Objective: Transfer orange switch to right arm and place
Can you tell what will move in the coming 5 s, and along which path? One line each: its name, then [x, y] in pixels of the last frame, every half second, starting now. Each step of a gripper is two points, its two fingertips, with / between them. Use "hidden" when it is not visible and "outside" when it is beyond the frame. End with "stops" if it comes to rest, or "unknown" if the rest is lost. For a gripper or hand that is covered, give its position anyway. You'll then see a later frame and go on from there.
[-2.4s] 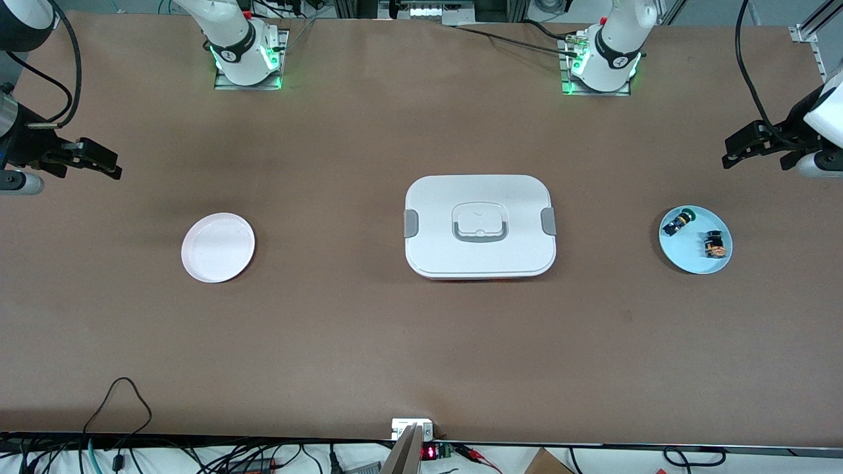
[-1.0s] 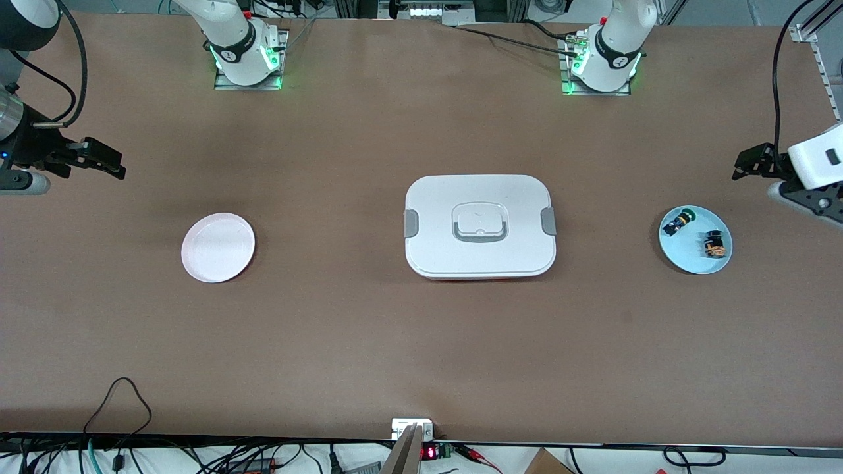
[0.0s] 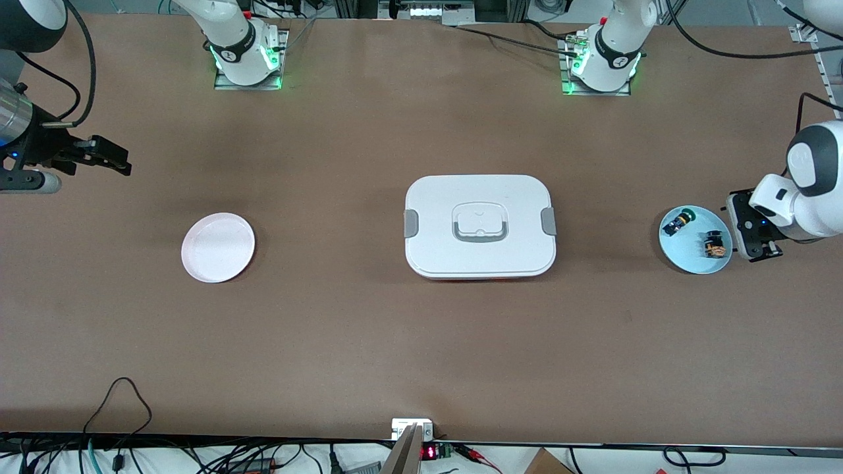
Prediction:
orange and black switch: [714, 245] [714, 245] [714, 245] [714, 245] [714, 245] [698, 243] [647, 239] [597, 235] [502, 199] [417, 170] [384, 164]
robot's left gripper: [726, 210]/[737, 248] [724, 224]/[727, 258] [719, 225]/[721, 259] [719, 226]/[721, 259] [715, 230]/[717, 256] [715, 235]/[717, 260] [705, 240]/[710, 269] [621, 226]/[621, 259] [506, 174]/[499, 213] [418, 147]/[413, 188] [389, 144]/[387, 186]
robot's right gripper: [76, 170]/[126, 171] [81, 172]/[131, 172] [79, 172]/[130, 172] [77, 172]/[128, 173] [77, 172]/[128, 173] [79, 173]/[130, 173] [81, 174]/[132, 175] [94, 181]/[143, 181] [181, 189]/[216, 184] [254, 183]/[268, 178] [294, 189]/[293, 190]

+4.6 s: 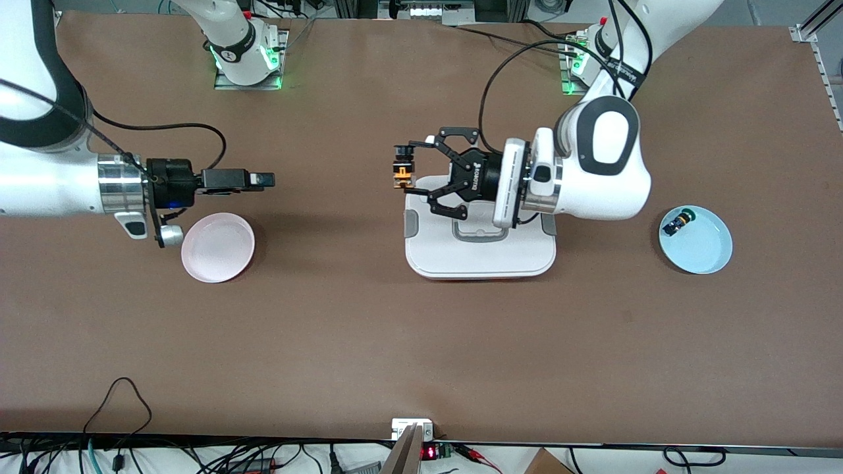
orange and black switch: [403, 166] [379, 163] [371, 166] [366, 169] [366, 169] [367, 170] [369, 171] [369, 171] [369, 171] [363, 176] [353, 182]
robot's left gripper: [409, 147]/[405, 188] [386, 144]/[383, 186] [374, 147]/[372, 189] [370, 150]/[370, 191] [371, 150]/[370, 191] [372, 152]/[371, 193] [372, 152]/[372, 193] [372, 152]/[372, 193] [373, 152]/[372, 193] [392, 161]/[394, 215] [502, 228]/[516, 279]
robot's right gripper: [264, 185]/[274, 181] [297, 190]/[293, 195] [321, 179]/[317, 189] [346, 168]/[346, 176] [357, 167]/[355, 177] [359, 173]/[357, 182] [370, 169]/[368, 177] [376, 171]/[375, 176] [378, 173]/[377, 174] [378, 174]/[377, 176] [363, 184]/[362, 184]

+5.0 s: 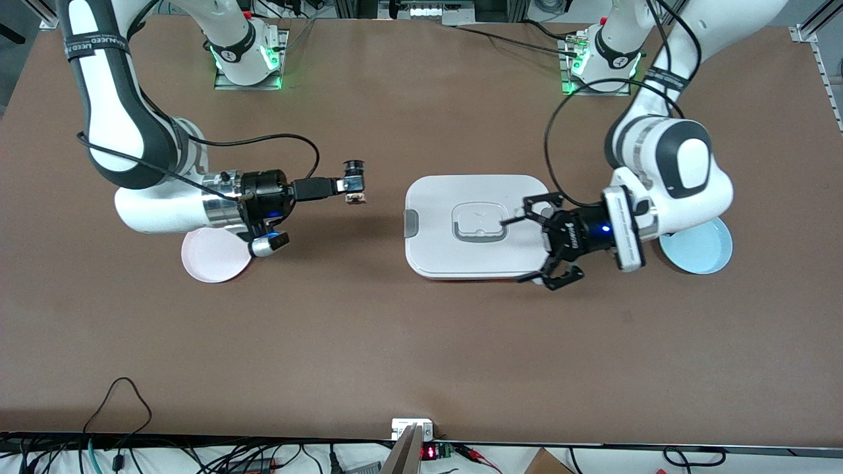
orange and black switch: [354, 182] [319, 191] [279, 199] [245, 216] [211, 235] [209, 242] [217, 246] stops
robot's left gripper: [500, 226]/[514, 278] [583, 248]/[601, 290] [667, 252]/[690, 290] [741, 238]/[778, 268] [757, 213]/[804, 226] [732, 179]/[783, 179] [727, 170]/[778, 162] stops
robot's right gripper: [364, 184]/[363, 184] [323, 196]/[328, 191] [276, 202]/[285, 193] [215, 220]/[225, 206] [196, 246]/[202, 231] [205, 251]/[210, 236] [213, 255]/[218, 240] [217, 255]/[222, 240] [186, 261]/[208, 229] [149, 226]/[187, 208] [122, 181]/[168, 180]

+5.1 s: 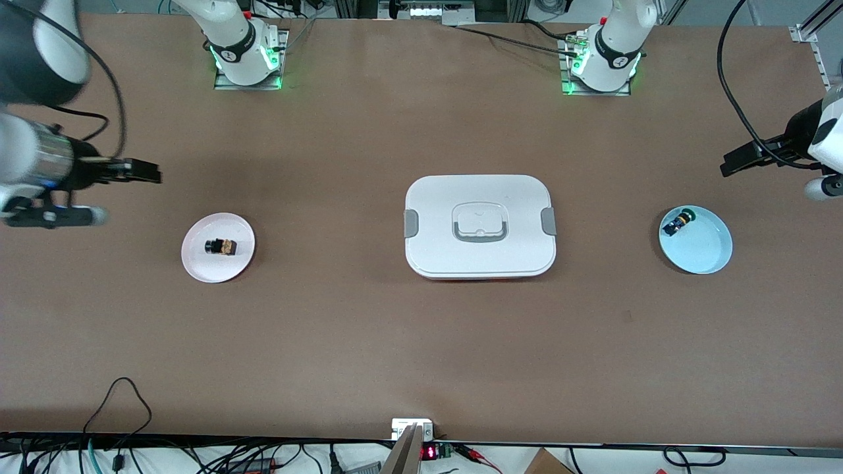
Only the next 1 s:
robot's right gripper: [109, 179]/[157, 179] [26, 177]/[78, 185] [45, 165]/[96, 169]

